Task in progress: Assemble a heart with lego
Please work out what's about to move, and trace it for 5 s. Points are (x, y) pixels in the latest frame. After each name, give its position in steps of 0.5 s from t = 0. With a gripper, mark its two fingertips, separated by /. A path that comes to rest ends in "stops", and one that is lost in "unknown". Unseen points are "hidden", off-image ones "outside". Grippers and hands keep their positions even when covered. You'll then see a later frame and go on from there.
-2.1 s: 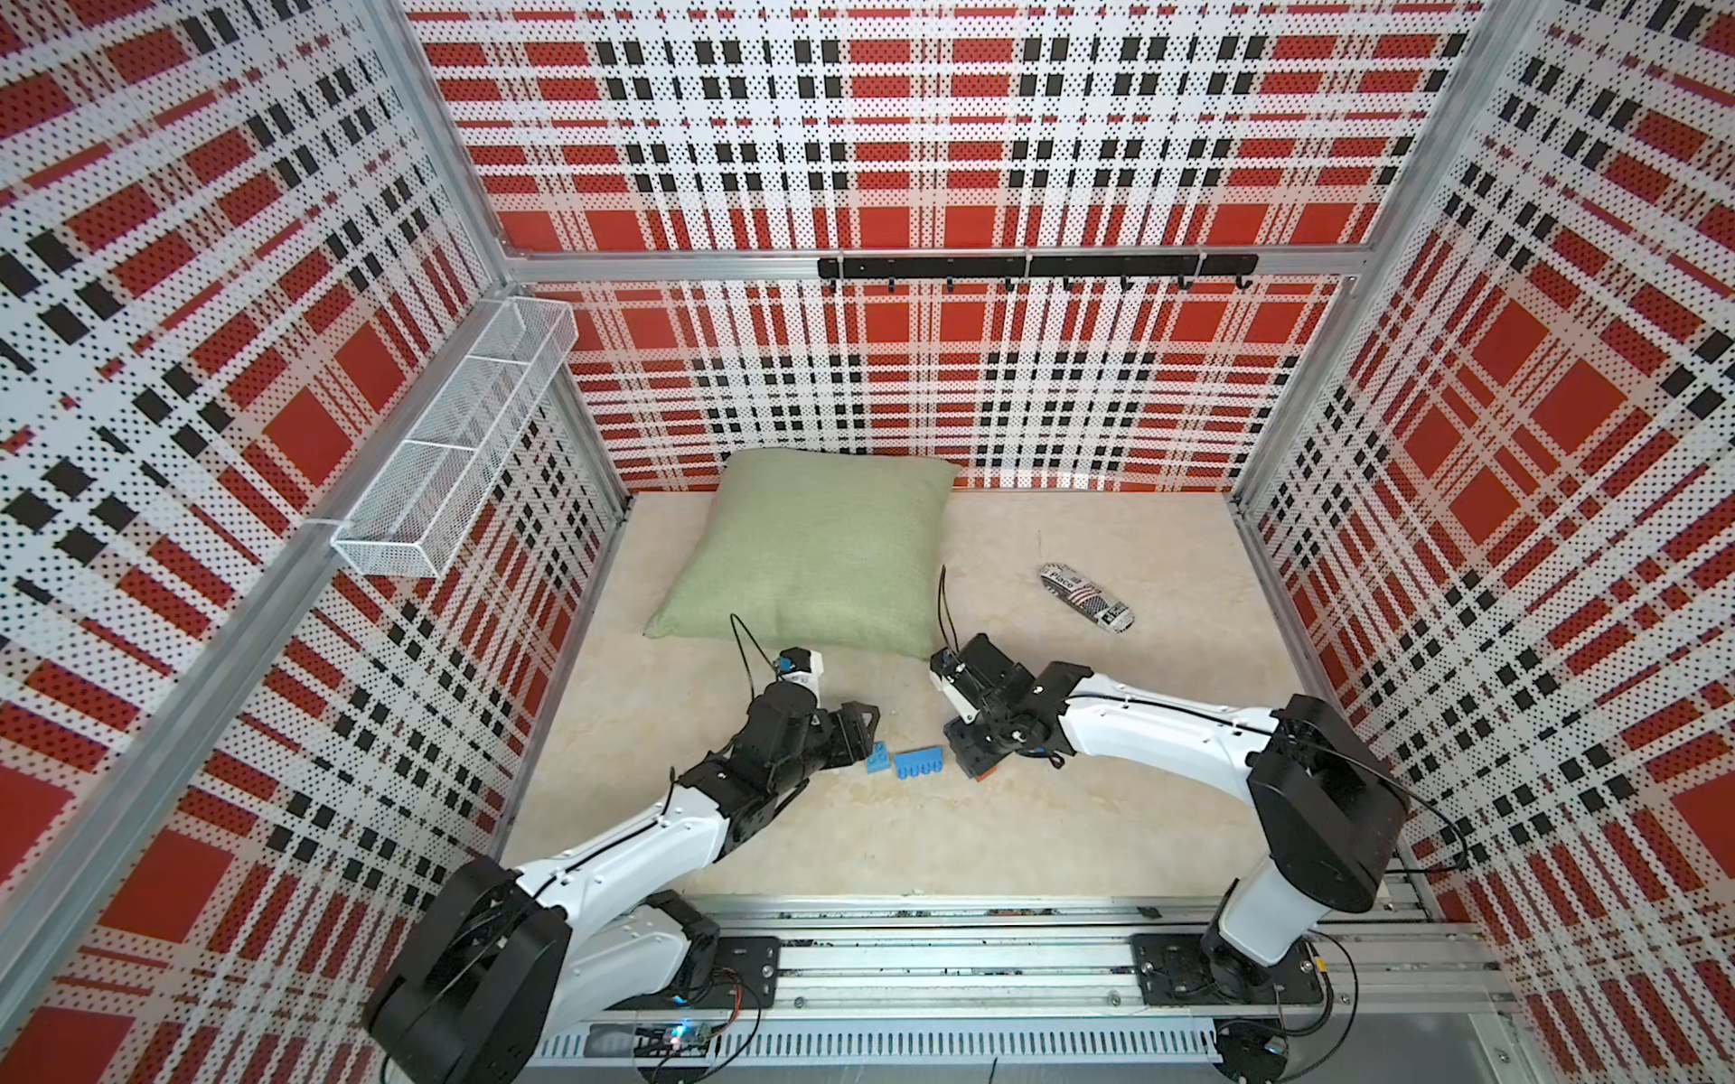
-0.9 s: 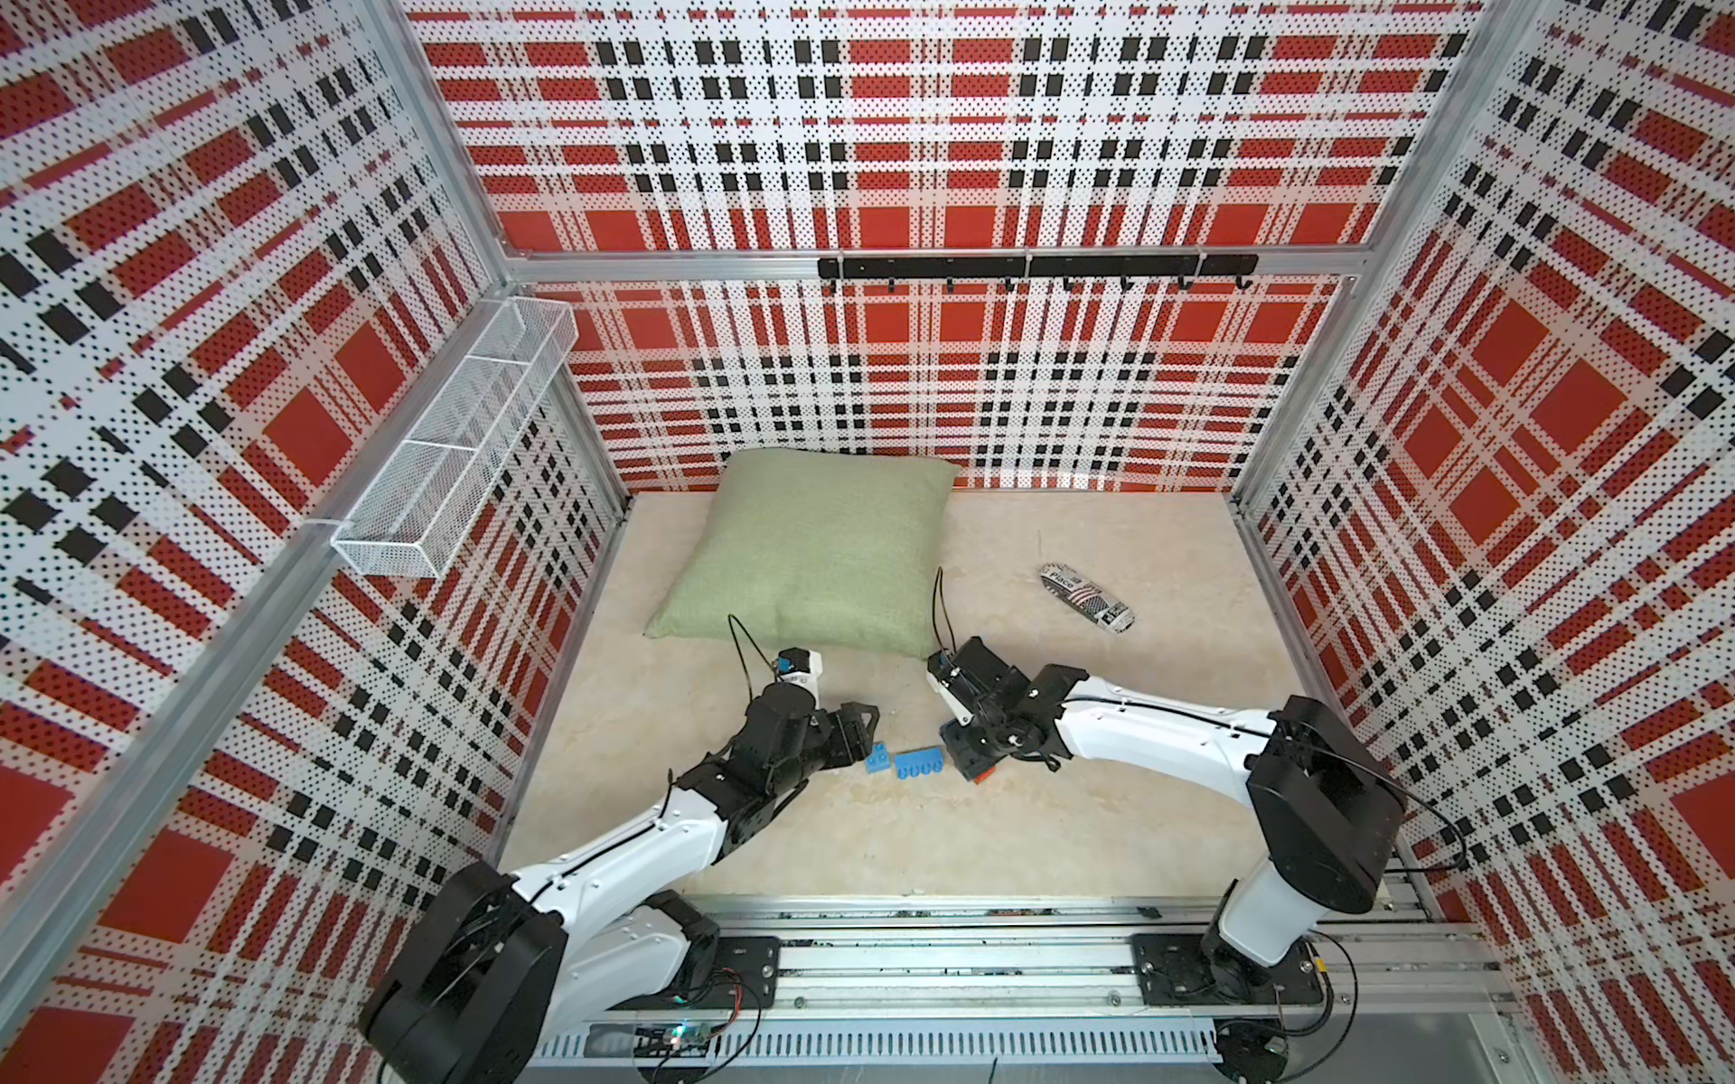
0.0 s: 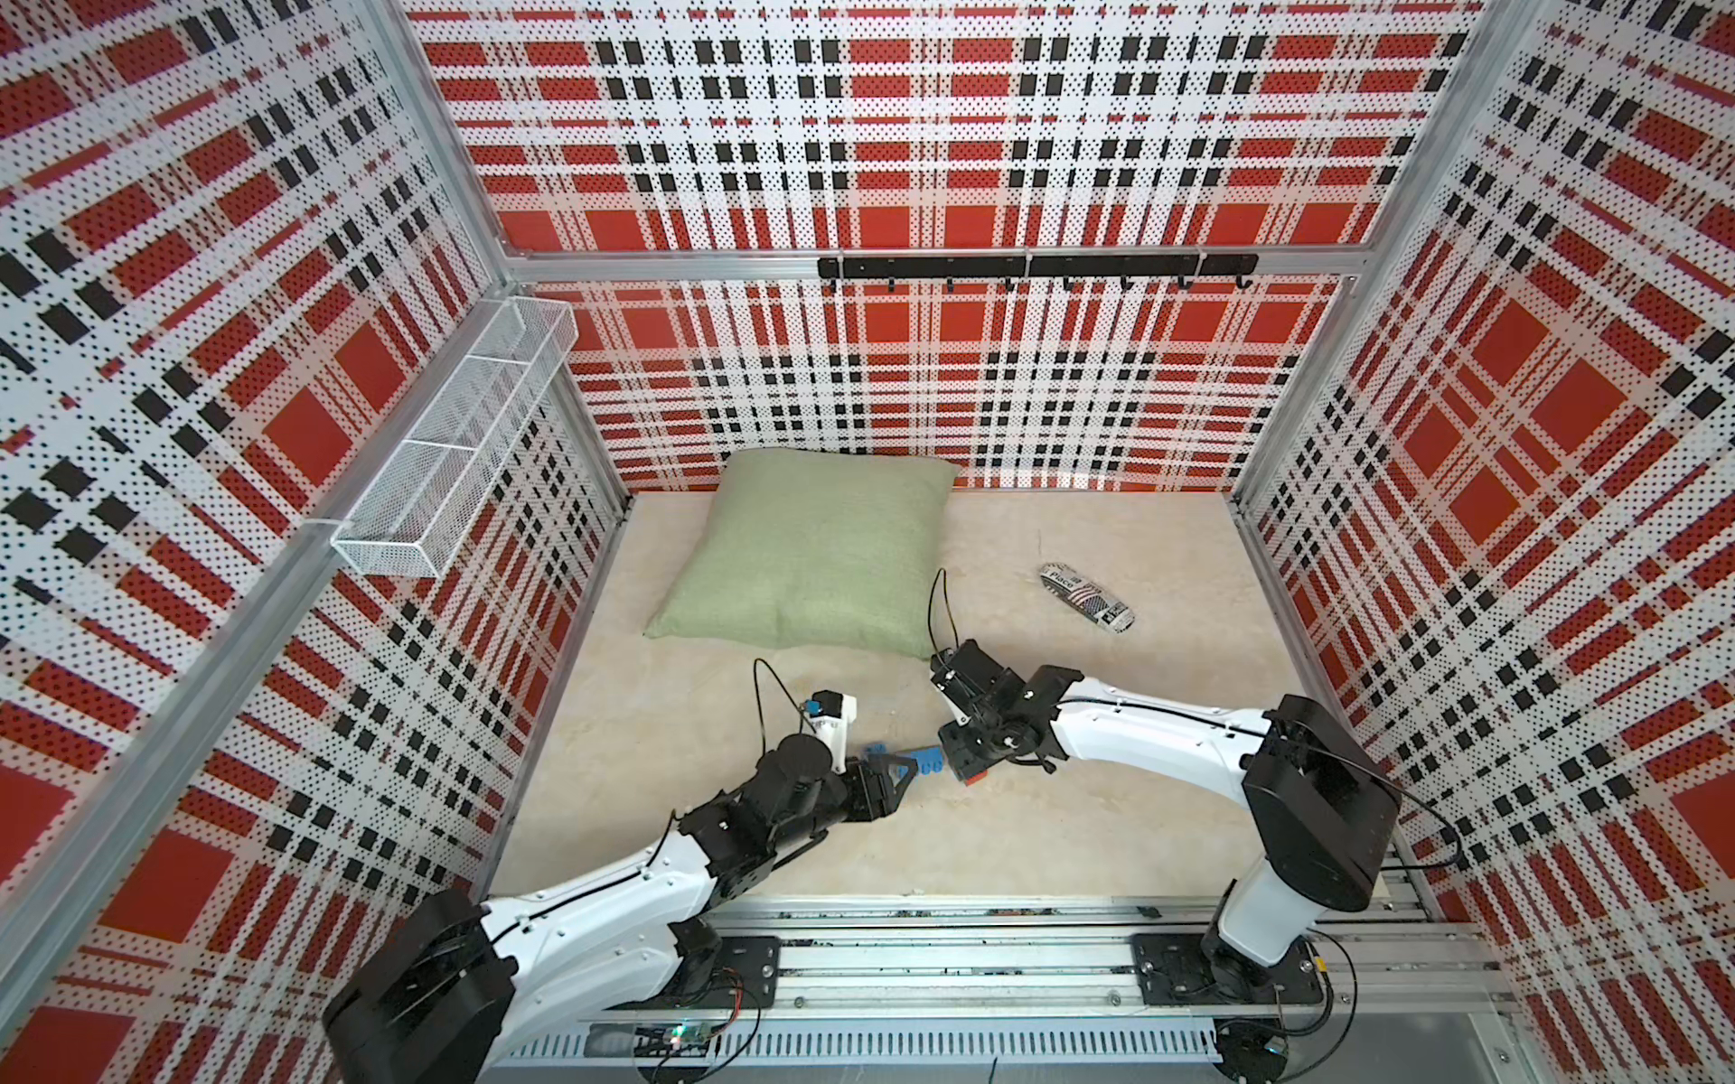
robot's left gripper: (883, 768)/(914, 764) (909, 798)/(936, 794) (910, 799)/(936, 795) (912, 797)/(939, 792) (910, 794)/(938, 789) (909, 790)/(937, 786) (915, 797)/(942, 793) (943, 798)/(968, 795) (943, 797)/(962, 794) (930, 792)/(948, 788) (927, 788)/(945, 784)

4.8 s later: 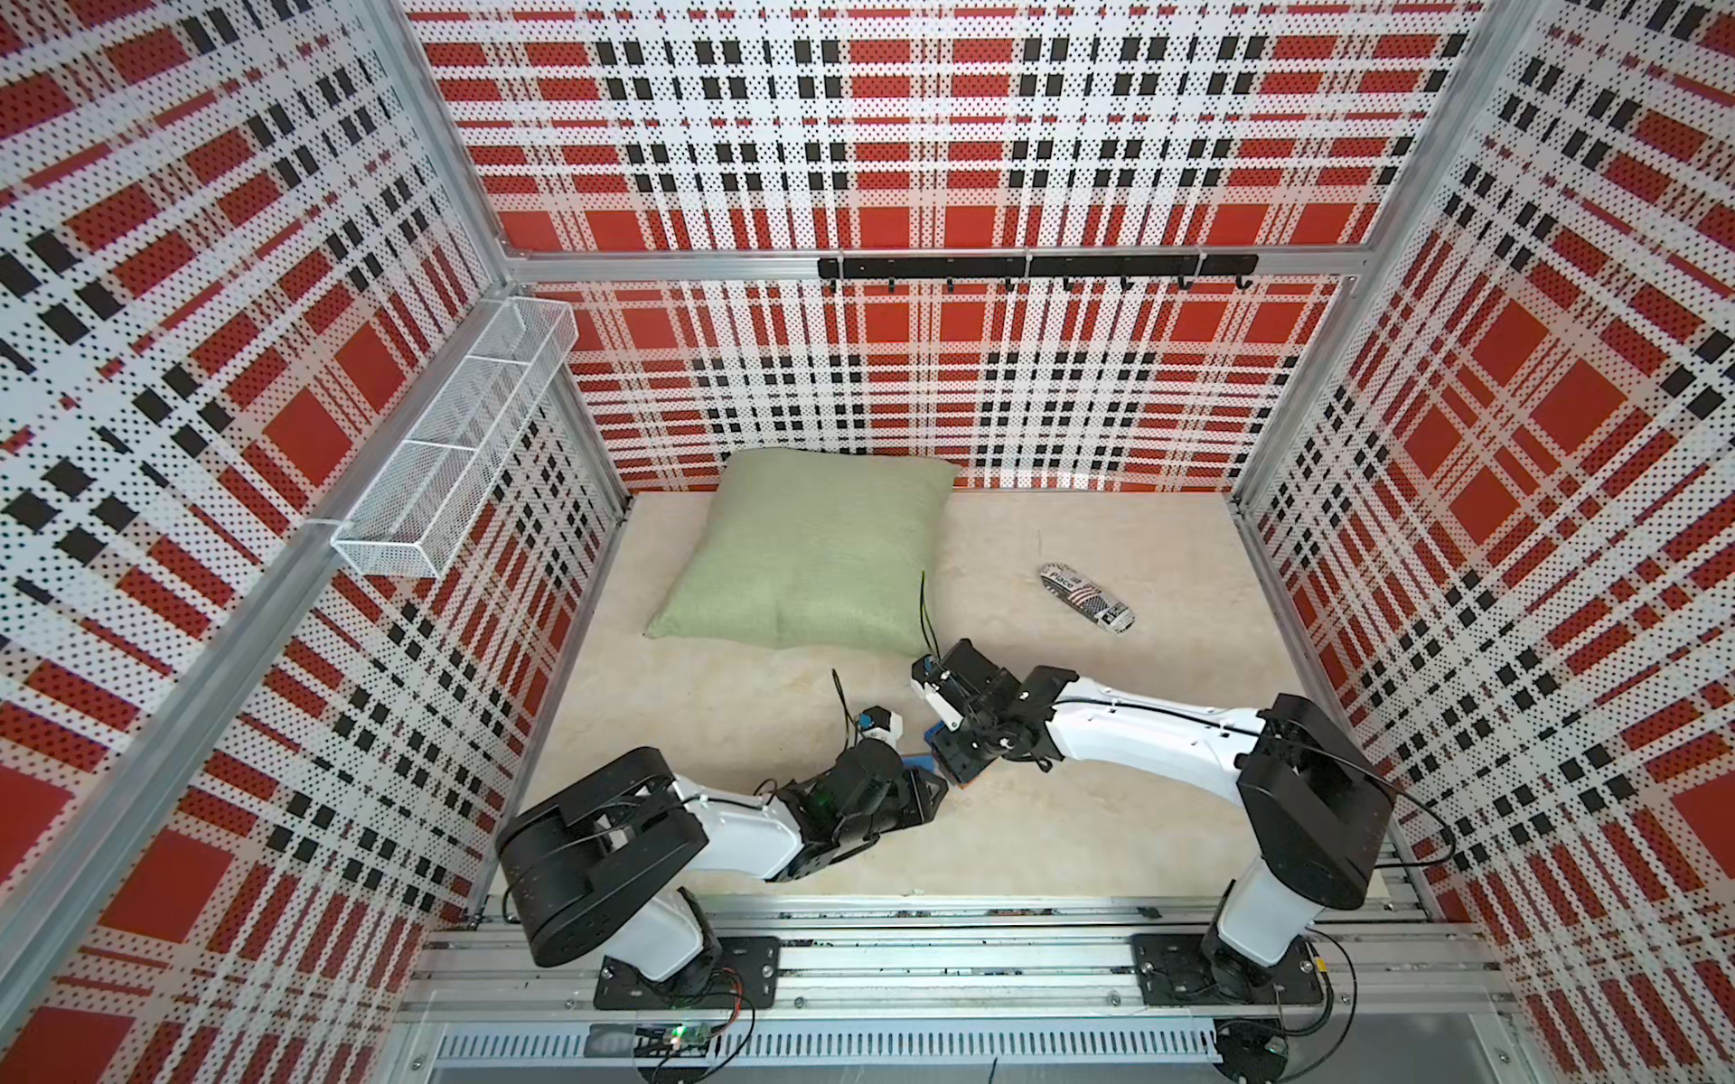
robot's left gripper: (929, 790)/(945, 785) (925, 789)/(942, 784) (924, 787)/(941, 783) (918, 781)/(937, 778) (904, 762)/(927, 760) (891, 747)/(916, 745) (886, 746)/(911, 744) (888, 747)/(914, 746) (919, 722)/(946, 720) stops
robot's right gripper: (941, 759)/(958, 745) (939, 764)/(957, 749) (944, 759)/(963, 746) (951, 763)/(984, 741) (1031, 743)/(1081, 743) (1020, 747)/(1063, 753) (1029, 739)/(1056, 743) (1030, 737)/(1054, 737) (989, 763)/(1009, 753) (980, 786)/(999, 773) (977, 783)/(996, 770)

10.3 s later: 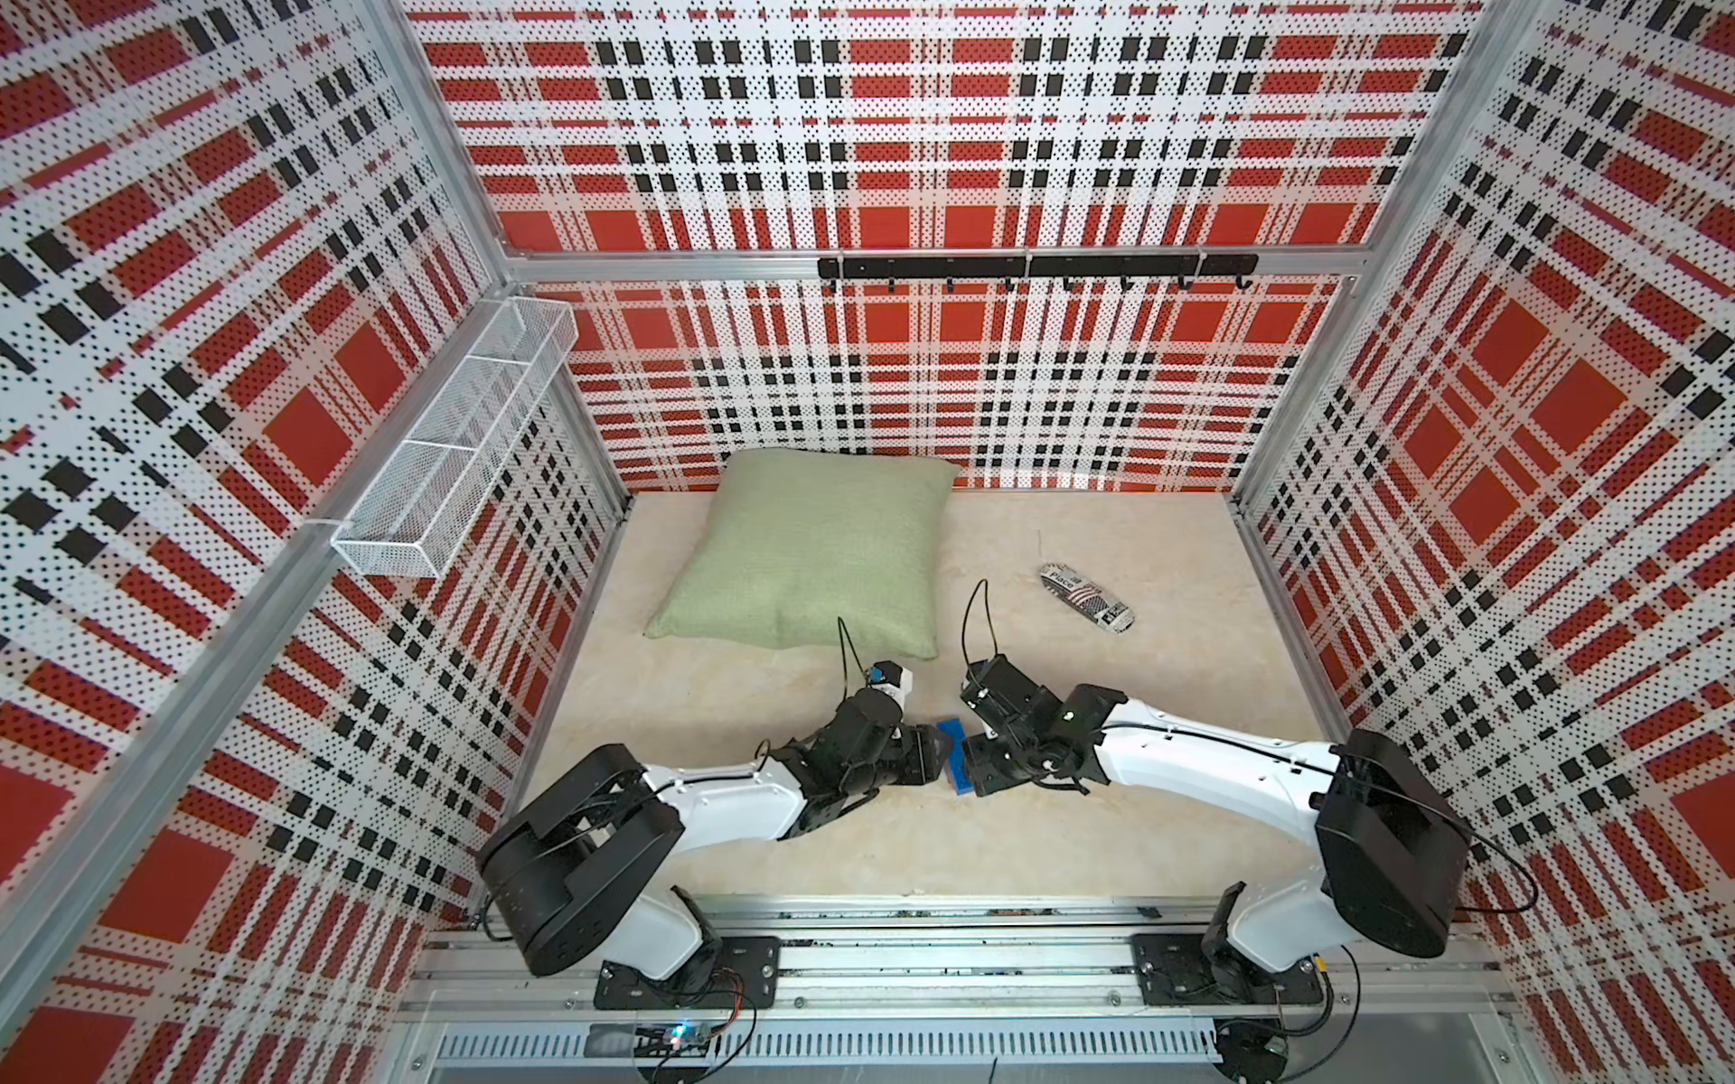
green lego brick: hidden hidden (984, 683) (984, 683) hidden hidden hidden hidden hidden hidden (951, 729)
robot's left gripper: (926, 745)/(952, 745) (925, 745)/(952, 744) (926, 713)/(955, 712) (904, 699)/(934, 697) (892, 703)/(923, 700) (886, 714)/(916, 711) (882, 734)/(911, 732) (920, 779)/(940, 779) (952, 783)/(969, 783) (935, 782)/(951, 782) (920, 782)/(935, 781)
robot's right gripper: (966, 770)/(998, 760) (966, 764)/(996, 755) (977, 707)/(1016, 696) (990, 711)/(1029, 685) (972, 682)/(1014, 651) (969, 679)/(996, 660) (978, 684)/(996, 675) (962, 694)/(984, 686) (976, 701)/(998, 694) (949, 730)/(967, 716) (947, 739)/(962, 721)

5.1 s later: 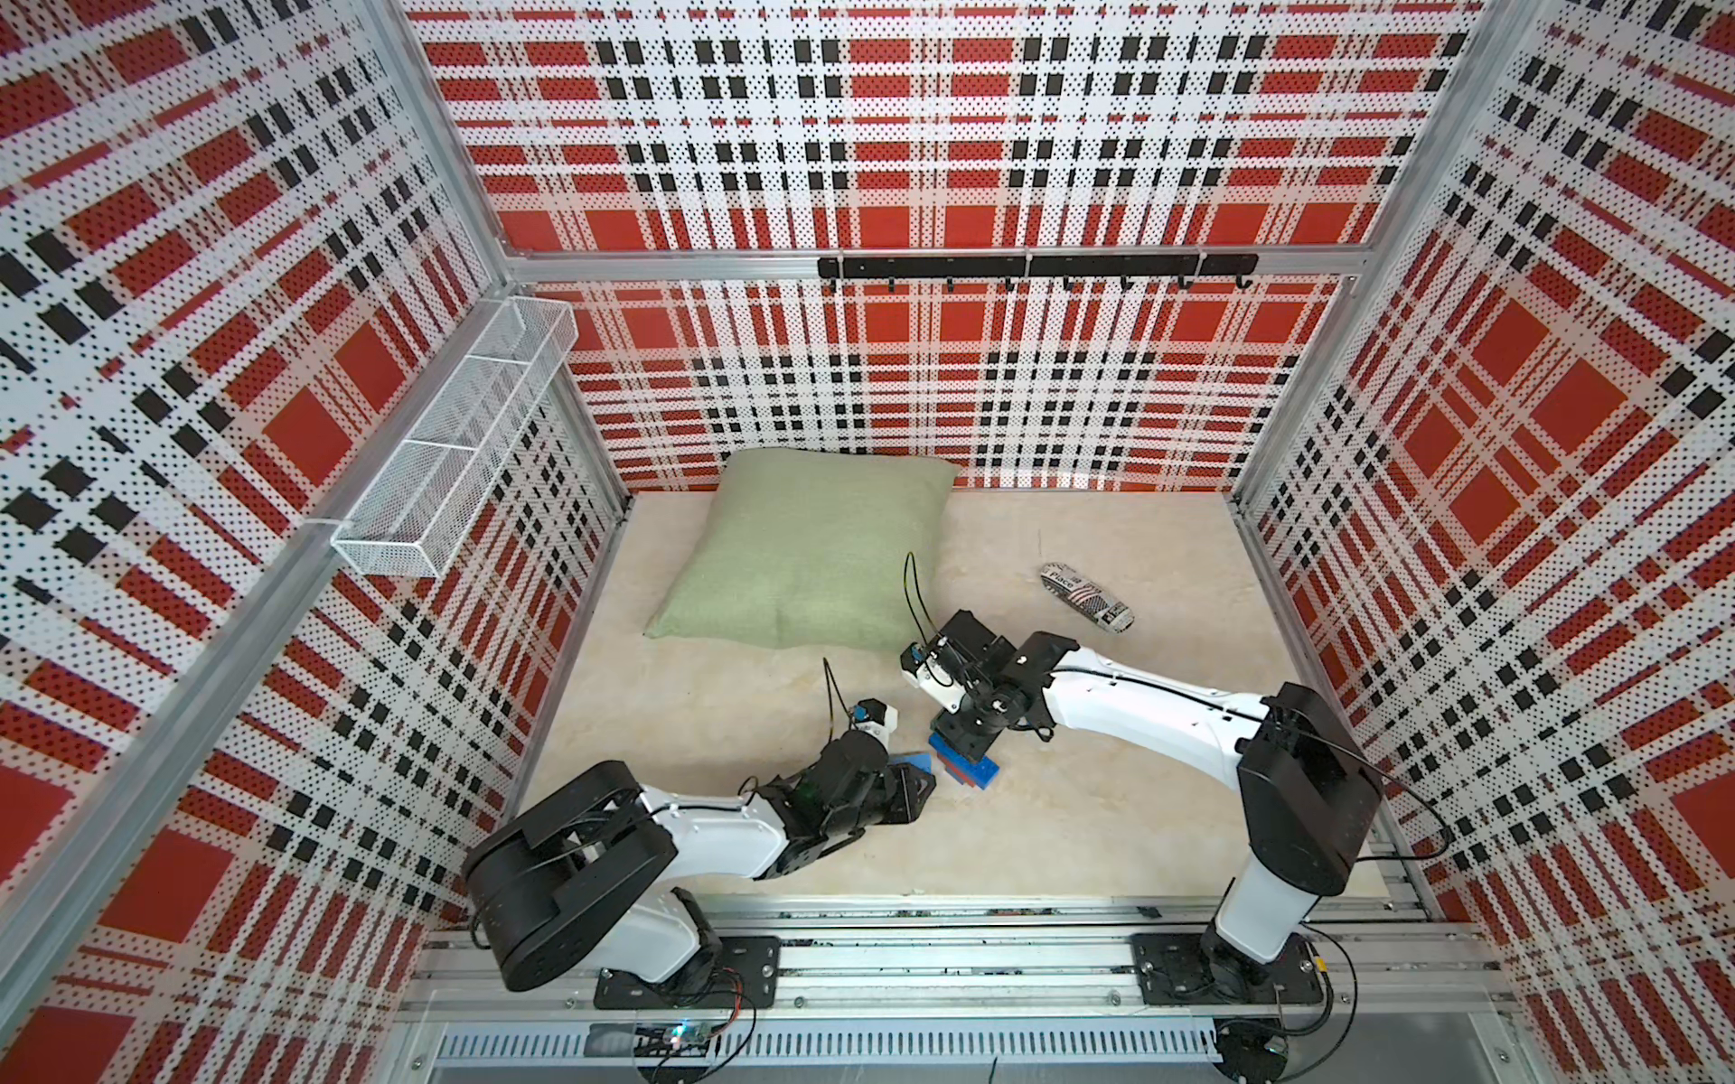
robot's left gripper: (920, 785)/(935, 783) (928, 787)/(944, 786) (931, 785)/(949, 785) (923, 786)/(941, 785) (912, 789)/(930, 788) (924, 790)/(943, 788) (928, 789)/(947, 787) (924, 777)/(943, 775) (910, 770)/(930, 768) (894, 719)/(929, 717) (898, 727)/(937, 729)
robot's right gripper: (946, 742)/(960, 723) (945, 748)/(958, 730) (942, 753)/(955, 733) (941, 753)/(953, 733) (935, 747)/(946, 727) (932, 748)/(944, 728) (930, 747)/(941, 727) (930, 751)/(944, 726) (936, 743)/(965, 704) (974, 758)/(1012, 748) (971, 761)/(1006, 757)

